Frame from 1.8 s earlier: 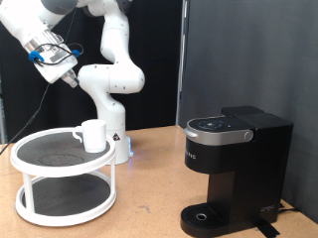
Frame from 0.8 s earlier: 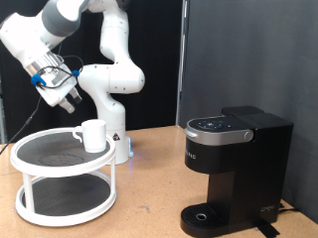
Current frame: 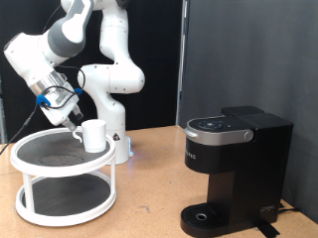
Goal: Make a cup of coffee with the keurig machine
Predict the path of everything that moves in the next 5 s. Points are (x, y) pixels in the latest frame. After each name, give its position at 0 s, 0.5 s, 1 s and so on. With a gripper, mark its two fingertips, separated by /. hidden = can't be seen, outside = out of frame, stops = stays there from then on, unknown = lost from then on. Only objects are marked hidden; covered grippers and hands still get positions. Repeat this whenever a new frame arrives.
white mug: (93, 136) (93, 136) (93, 136) (94, 135) (92, 123) (89, 113) (98, 111) (117, 119) (128, 128) (136, 137) (142, 151)
gripper: (80, 120)/(75, 129) (81, 124)/(76, 133) (82, 128)/(77, 135) (81, 133)/(81, 134) (78, 126)/(78, 126) (76, 109)/(76, 109) (84, 109)/(84, 109) (104, 117)/(104, 117) (122, 126)/(122, 126) (125, 132)/(125, 132) (128, 148)/(128, 148)

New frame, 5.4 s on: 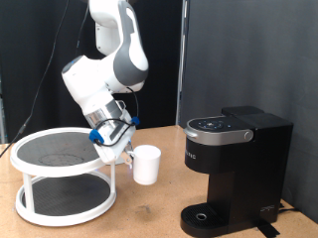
white mug: (145, 165) (151, 182) (168, 185) (184, 187) (190, 191) (193, 195) (195, 196) (198, 198) (199, 204) stops
gripper: (131, 159)/(131, 159) (137, 177)/(137, 177) (153, 184)/(153, 184) (171, 182)/(171, 182) (176, 185)/(176, 185) (179, 190)/(179, 190) (183, 191)/(183, 191) (183, 192)/(183, 192) (183, 189)/(182, 197) (171, 187)/(169, 201) (161, 179)/(157, 193)

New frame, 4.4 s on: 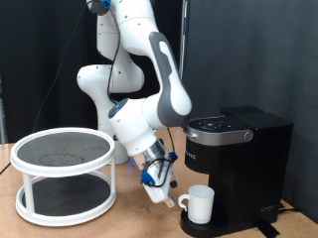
gripper: (175, 188)/(173, 201) (161, 179)/(158, 193) (166, 168)/(164, 181) (167, 147)/(165, 158) (169, 135)/(167, 145) (175, 110)/(174, 117) (176, 83)/(175, 89) (178, 73)/(176, 77) (179, 66)/(186, 70) (183, 67)/(191, 73) (190, 66)/(203, 73)

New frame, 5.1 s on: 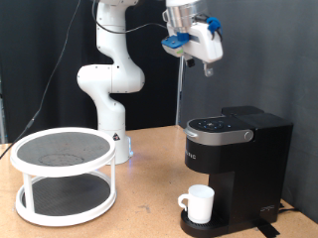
gripper: (193, 67)/(206, 74) (193, 71)/(209, 77) (197, 76)/(216, 80) (202, 87)/(221, 93) (204, 95)/(216, 100) (208, 104)/(208, 104) (206, 110)/(206, 110) (206, 115)/(206, 115) (207, 119)/(207, 119) (208, 122)/(208, 122) (206, 121)/(206, 121)

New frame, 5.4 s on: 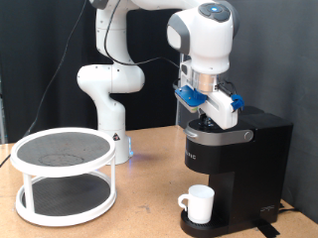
gripper: (205, 122)/(205, 122) (212, 111)/(212, 111) (208, 98)/(208, 98) (206, 97)/(206, 97) (203, 102)/(203, 102) (199, 115)/(199, 115) (202, 119)/(202, 119) (206, 118)/(206, 118) (205, 117)/(205, 117) (204, 117)/(204, 117) (202, 118)/(202, 118)

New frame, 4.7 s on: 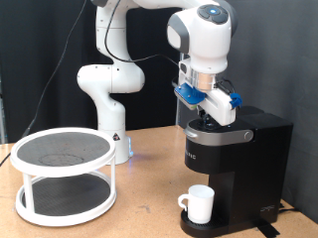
gripper: (204, 118)/(204, 118) (202, 118)/(202, 118) (205, 103)/(205, 103) (198, 94)/(198, 94) (198, 104)/(198, 104) (203, 121)/(203, 121) (206, 120)/(206, 120) (206, 120)/(206, 120) (207, 121)/(207, 121) (212, 117)/(212, 117) (216, 107)/(216, 107)

